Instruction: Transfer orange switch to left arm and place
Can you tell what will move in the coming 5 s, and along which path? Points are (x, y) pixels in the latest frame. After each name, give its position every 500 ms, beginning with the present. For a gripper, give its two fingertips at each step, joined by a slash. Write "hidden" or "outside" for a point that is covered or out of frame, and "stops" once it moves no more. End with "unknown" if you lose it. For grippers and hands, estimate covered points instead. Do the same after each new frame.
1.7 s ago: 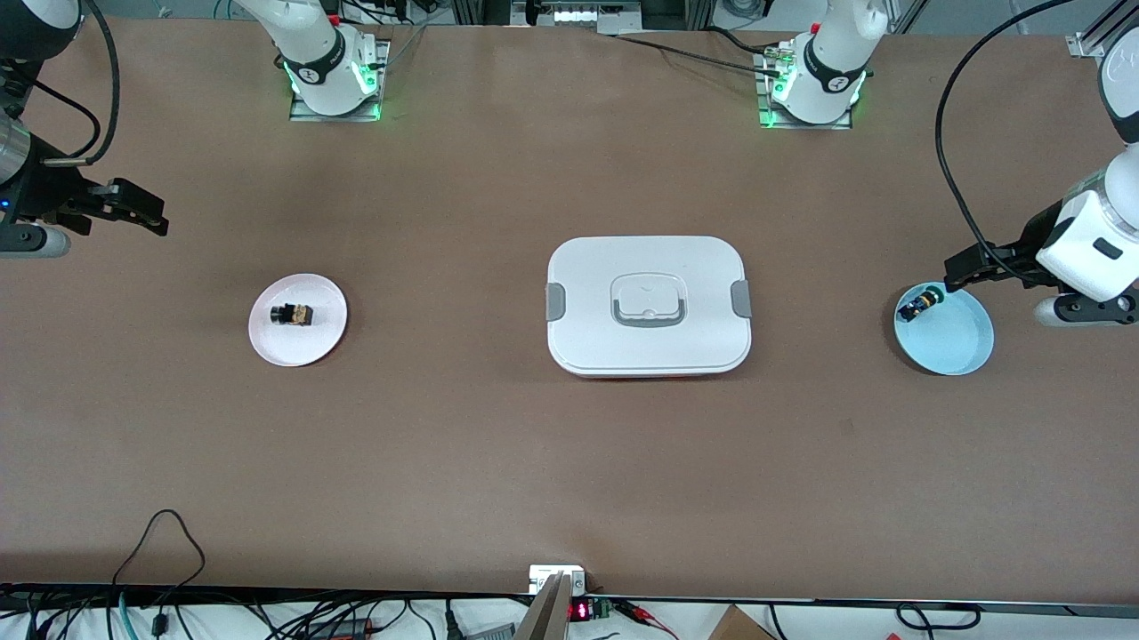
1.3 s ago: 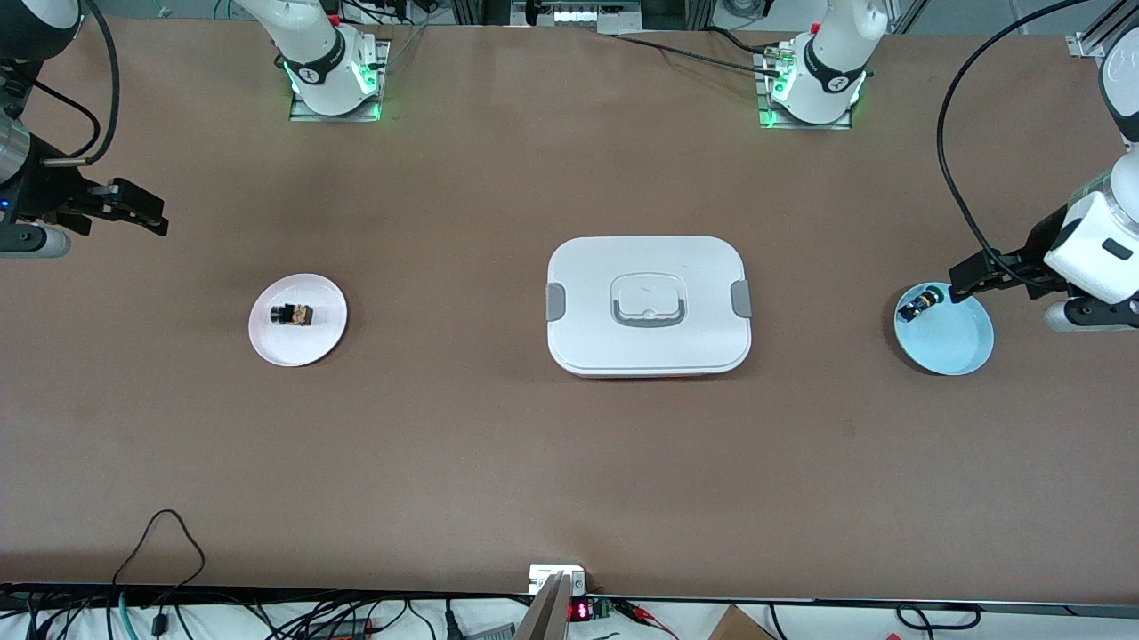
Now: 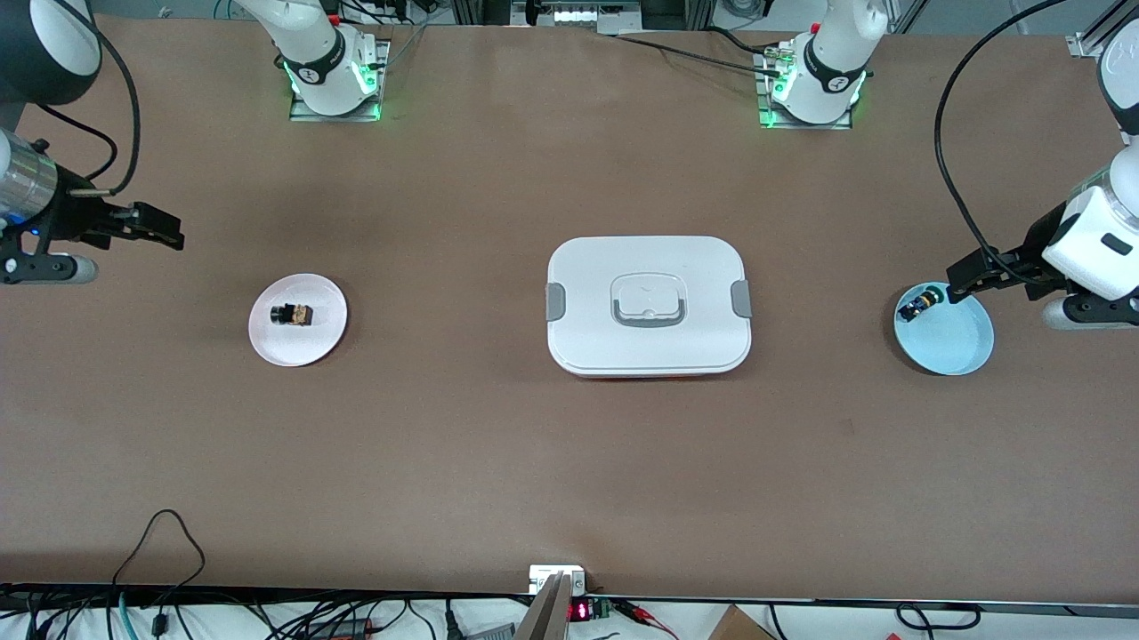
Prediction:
robot's right gripper: (111, 243)/(178, 244) (145, 264)/(208, 263) (183, 276)/(242, 273) (191, 279)/(248, 277) (208, 309)/(263, 307) (211, 315)/(267, 312) (229, 317)/(281, 314) (239, 318)/(289, 316) (250, 317)/(298, 315) (262, 315)/(308, 313) (264, 315)/(309, 314)

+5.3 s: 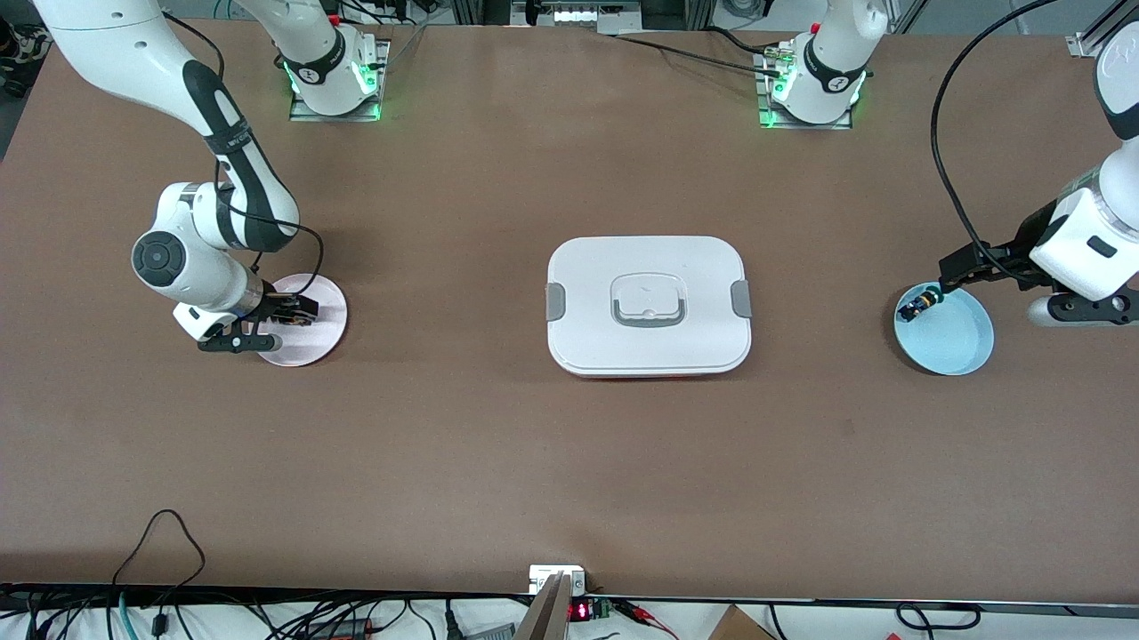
orange and black switch: (292, 315) (292, 315) (292, 315) (294, 313) (290, 311) (281, 311) (284, 311) (305, 293) (379, 249) (440, 228) (496, 212)
robot's right gripper: (264, 317)/(309, 317) (265, 317)/(310, 316) (270, 319)/(311, 318) (274, 321)/(308, 318) (268, 320)/(302, 313) (254, 319)/(290, 310) (260, 328)/(298, 316) (273, 324)/(312, 300) (375, 274)/(403, 231) (450, 254)/(459, 203) (507, 236)/(507, 180)

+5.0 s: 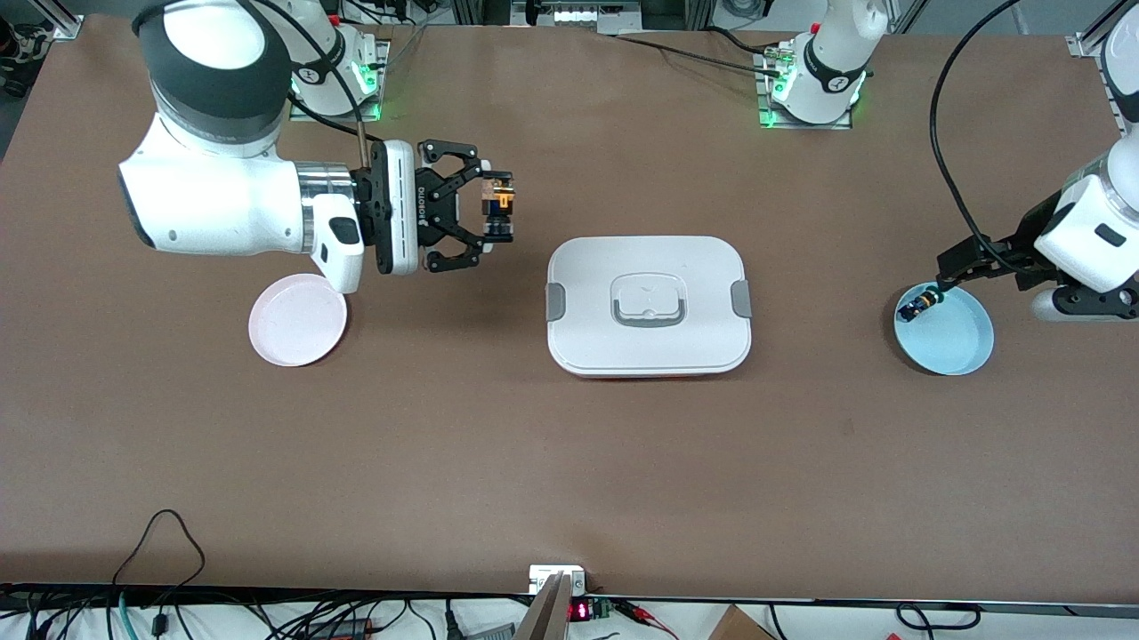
orange and black switch: (498, 212) (547, 224) (581, 224) (601, 230) (592, 247) (591, 249) (592, 249) (593, 249) (595, 250) (619, 253) (728, 264)
robot's left gripper: (941, 285)/(1013, 285) (909, 285)/(975, 290) (817, 284)/(876, 297) (725, 254)/(746, 262) (608, 230)/(627, 230) (569, 227)/(589, 226) (574, 234)/(590, 232) (585, 245)/(597, 241) (585, 246)/(592, 245) (596, 250)/(603, 247) (707, 272)/(716, 270)
robot's right gripper: (510, 236)/(510, 180) (559, 244)/(553, 189) (597, 244)/(589, 188) (617, 249)/(612, 194) (605, 271)/(605, 217) (605, 271)/(605, 217) (606, 271)/(605, 217) (605, 273)/(605, 218) (604, 274)/(605, 220) (606, 276)/(607, 217) (600, 283)/(601, 212)

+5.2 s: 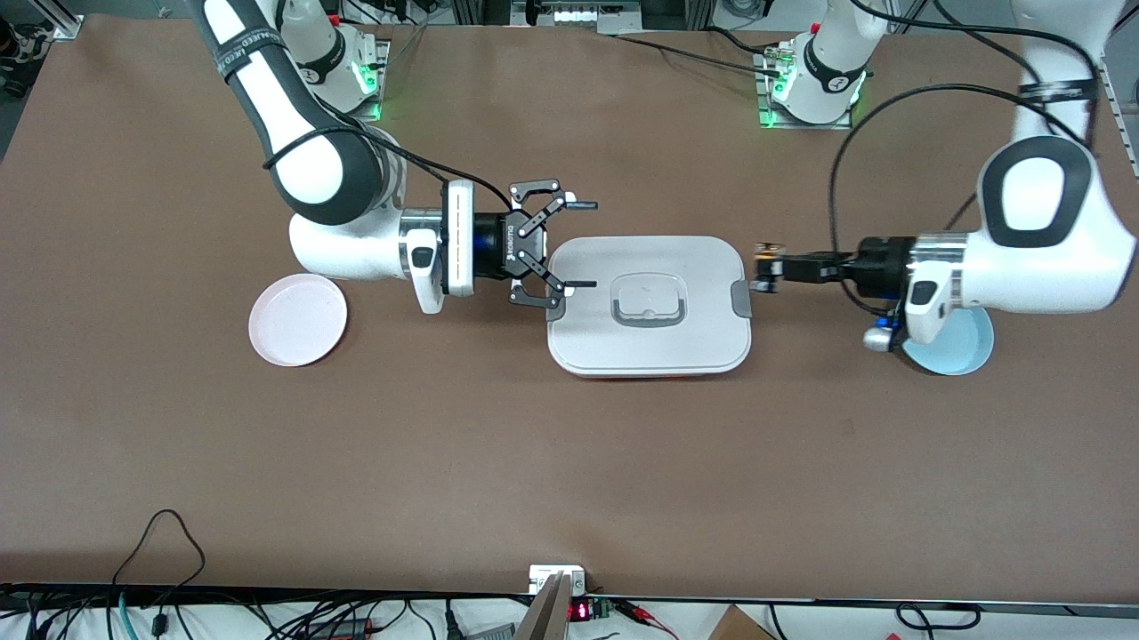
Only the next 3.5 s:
orange and black switch: (767, 268) (888, 267) (954, 294) (970, 324) stops
robot's left gripper: (755, 266)/(766, 264) (879, 258)/(901, 257) (941, 296)/(967, 296) (962, 321)/(986, 321) (956, 326)/(980, 327) (959, 336)/(996, 336) (959, 338)/(1020, 339) (941, 254)/(1010, 255)
robot's right gripper: (597, 280)/(598, 209) (579, 264)/(579, 192) (528, 267)/(535, 203) (423, 254)/(453, 214) (299, 225)/(357, 213) (154, 257)/(226, 260) (100, 260)/(171, 265) (107, 246)/(177, 248)

